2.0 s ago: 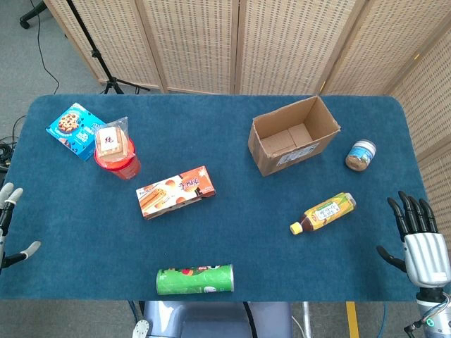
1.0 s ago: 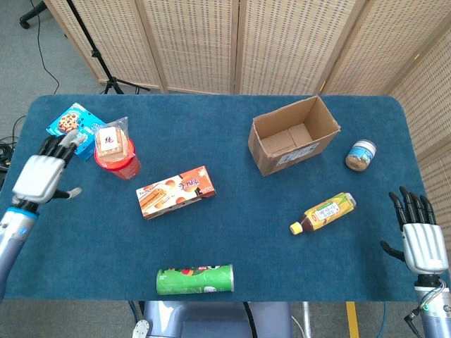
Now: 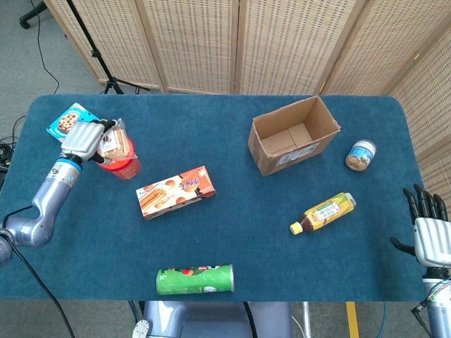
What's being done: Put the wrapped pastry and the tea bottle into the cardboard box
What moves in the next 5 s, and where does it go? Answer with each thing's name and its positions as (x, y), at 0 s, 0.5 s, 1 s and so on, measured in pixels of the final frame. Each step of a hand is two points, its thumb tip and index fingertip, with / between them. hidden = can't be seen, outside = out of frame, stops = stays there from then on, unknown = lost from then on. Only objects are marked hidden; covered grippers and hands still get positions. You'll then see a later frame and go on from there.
pastry in clear wrapper: (114, 142) (118, 139) (170, 190) (216, 226) (228, 227) (228, 227) (228, 227) (228, 227) (228, 227) (227, 229) (226, 206)
left robot hand: (110, 161)/(116, 123) (112, 158)/(118, 119) (163, 200)/(180, 174) (210, 233)/(229, 217) (218, 237)/(255, 215) (173, 208)/(202, 174) (73, 201)/(69, 145) (23, 226)/(1, 173) stops
right robot hand: (392, 238)/(405, 189) (391, 239)/(403, 190) (390, 239)/(402, 190) (393, 239)/(407, 190) (395, 240)/(409, 190) (391, 241)/(403, 192) (378, 243)/(385, 194) (318, 247)/(295, 203) (246, 238)/(226, 212) (218, 233)/(206, 214) (225, 213)/(214, 191)

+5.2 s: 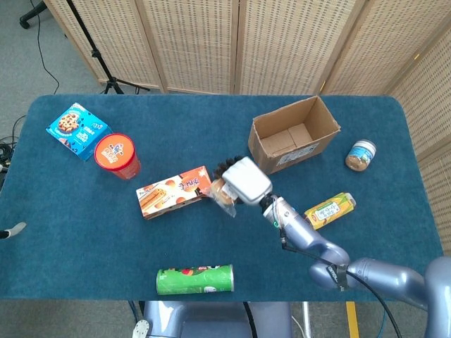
pastry in clear wrapper: (225, 191) (283, 128) (295, 126) (293, 139) stops
tea bottle with yellow label: (325, 213) (325, 213) (325, 213) (325, 213) (325, 213) (325, 213) (324, 209) (317, 182) (303, 132) (302, 117) (302, 123)
left robot hand: (25, 224)/(2, 169) (30, 223)/(9, 165) (31, 223)/(10, 165) (29, 224)/(8, 167) (31, 227)/(11, 170) (31, 227)/(11, 170) (30, 226)/(10, 170) (32, 225)/(12, 169) stops
right robot hand: (229, 200)/(215, 176) (290, 139)/(278, 107) (301, 134)/(295, 86) (302, 142)/(291, 90) (321, 196)/(296, 153) (327, 224)/(304, 193) (320, 215)/(306, 194) (322, 194)/(308, 169) (310, 145)/(296, 117) (303, 134)/(286, 105) (305, 136)/(290, 106)

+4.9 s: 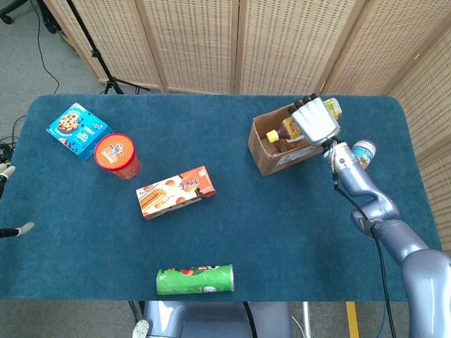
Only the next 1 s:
tea bottle with yellow label: (307, 121) (285, 130) (285, 130)
right robot hand: (304, 137)/(290, 110) (309, 130)/(292, 89) (340, 159)/(319, 114)

